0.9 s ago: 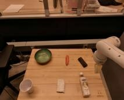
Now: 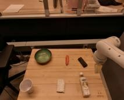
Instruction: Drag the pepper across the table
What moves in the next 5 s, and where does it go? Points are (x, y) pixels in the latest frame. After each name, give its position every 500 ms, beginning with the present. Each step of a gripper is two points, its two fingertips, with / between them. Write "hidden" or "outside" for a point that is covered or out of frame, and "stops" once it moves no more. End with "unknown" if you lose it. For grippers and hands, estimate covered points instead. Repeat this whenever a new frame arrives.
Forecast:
robot's right gripper: (96, 72)/(92, 58) (96, 72)/(92, 58) (94, 71)/(90, 57) (88, 68)/(83, 55) (84, 66)/(78, 54) (83, 64)/(76, 53) (81, 63)/(74, 52) (80, 62)/(72, 52) (79, 61)/(71, 52) (78, 60)/(70, 52) (78, 60)/(69, 52)

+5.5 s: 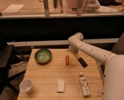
robot's right gripper: (76, 60)/(67, 53) (75, 61)/(65, 54) (74, 62)/(64, 55) (73, 62)/(63, 56) (72, 62)/(62, 57) (72, 63)/(62, 58) (71, 63)/(61, 58) (71, 63)/(61, 58) (71, 64)/(61, 59) (68, 63)/(63, 61) (67, 62)/(67, 62)

